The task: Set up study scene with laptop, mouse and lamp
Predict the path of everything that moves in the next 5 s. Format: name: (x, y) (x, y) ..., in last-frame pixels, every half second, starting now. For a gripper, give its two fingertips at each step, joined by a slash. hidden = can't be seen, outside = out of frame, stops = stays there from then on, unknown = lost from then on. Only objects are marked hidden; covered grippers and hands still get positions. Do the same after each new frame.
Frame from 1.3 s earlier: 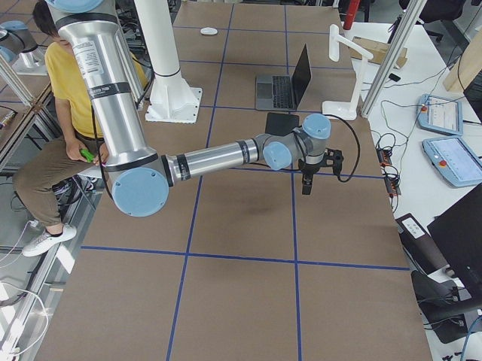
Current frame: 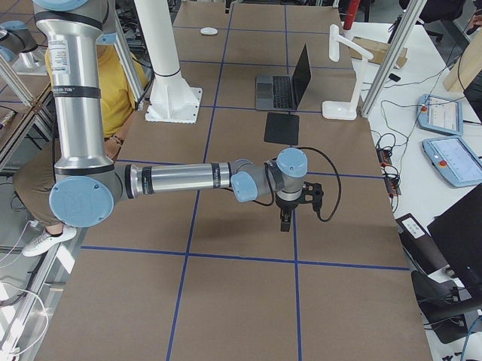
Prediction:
robot's left gripper: (227, 9)/(226, 15) (220, 11)/(219, 18) (219, 11)/(217, 19) (219, 13)/(218, 20) (219, 15)/(218, 21) (217, 22)/(216, 28) (212, 24)/(210, 32) (210, 24)/(208, 32) (209, 25)/(207, 33) (206, 28)/(204, 36) (206, 29)/(204, 36)
robot's right gripper: (285, 206)/(284, 229) (285, 207)/(284, 229) (275, 212)/(275, 235) (266, 218)/(266, 242) stops

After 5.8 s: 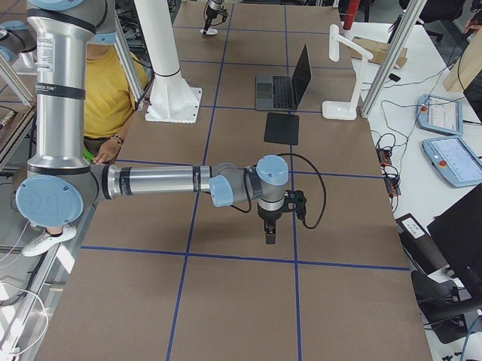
white computer mouse: (209, 31) (211, 31) (212, 32) (226, 43) (243, 58) (261, 74) (278, 90) (290, 103) (285, 117) stops
robot's left gripper: (205, 32)/(203, 36) (203, 31)/(201, 34) (207, 34)/(206, 36) (221, 45)/(220, 48) (237, 56)/(238, 59) (254, 73)/(256, 78) (272, 91)/(274, 97) (284, 104)/(285, 111) (280, 111)/(282, 118) (280, 109)/(282, 119) (283, 94)/(284, 104)

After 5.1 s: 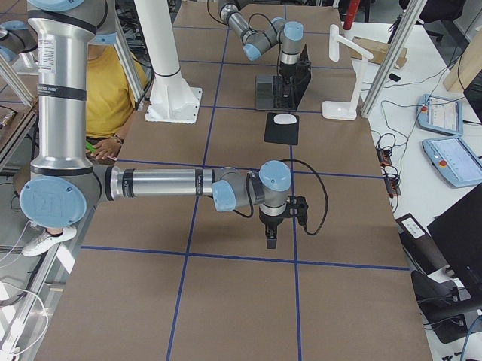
robot's left gripper: (282, 91)/(283, 100) (283, 59)/(281, 67) (284, 27)/(280, 34) (280, 2)/(275, 10) outside stops
robot's right gripper: (270, 223)/(270, 246) (270, 222)/(271, 246) (275, 217)/(277, 240) (278, 214)/(280, 237) (278, 214)/(281, 237) (280, 211)/(283, 234) (284, 211)/(288, 235) (275, 218)/(279, 244) stops

